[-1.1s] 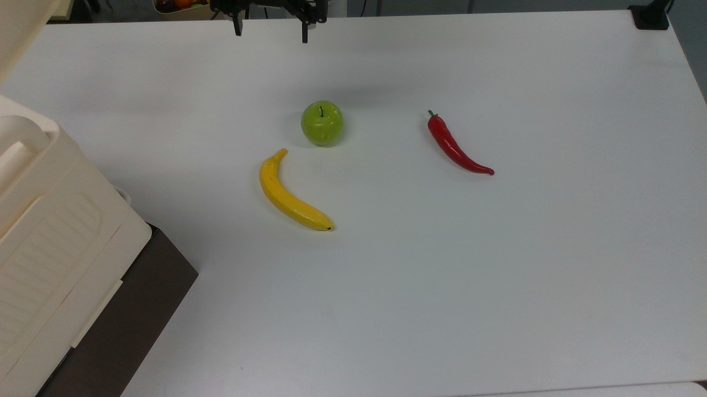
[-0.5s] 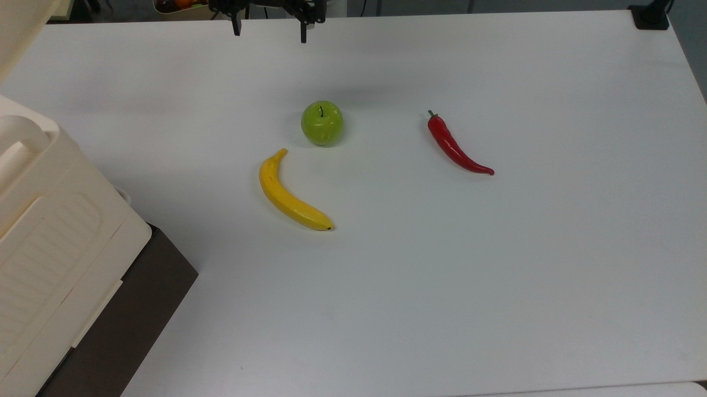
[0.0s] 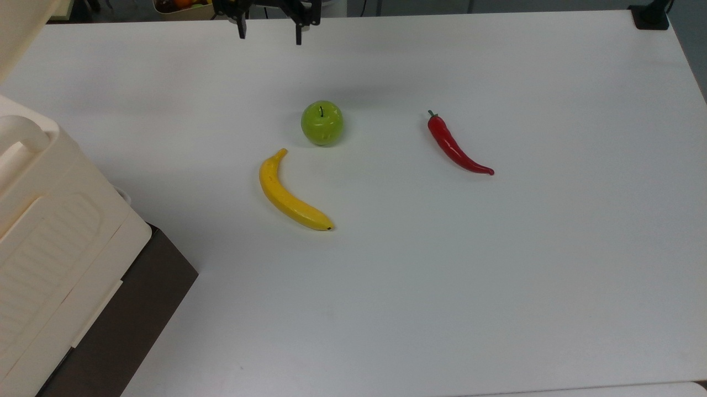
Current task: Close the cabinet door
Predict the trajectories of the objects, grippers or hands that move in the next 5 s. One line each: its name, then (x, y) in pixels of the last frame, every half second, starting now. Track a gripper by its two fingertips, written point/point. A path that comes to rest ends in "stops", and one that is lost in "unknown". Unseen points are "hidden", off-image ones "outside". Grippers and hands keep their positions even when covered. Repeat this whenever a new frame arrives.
cream cabinet door: (18, 26) (18, 26) (18, 26) (18, 26) (18, 26) (18, 26) (25, 29) (38, 33) hidden hidden hidden
gripper: (247, 42)/(299, 47) (273, 49)/(274, 49) (229, 35)/(229, 35) outside outside outside outside outside (19, 26)/(19, 26) outside outside

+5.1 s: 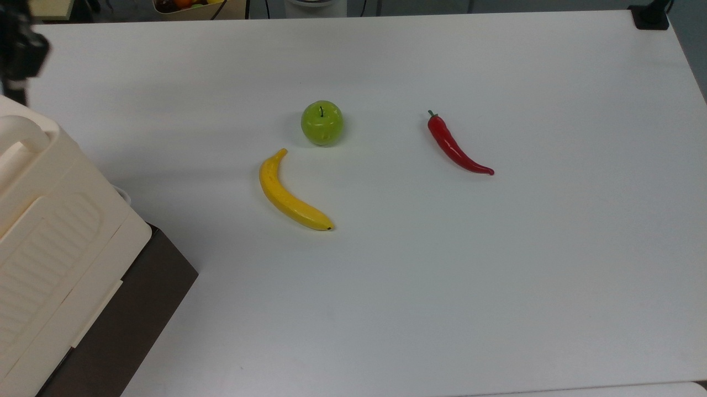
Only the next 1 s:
gripper: (14, 108)/(15, 108) (165, 77)/(166, 77) (276, 41)/(277, 41)

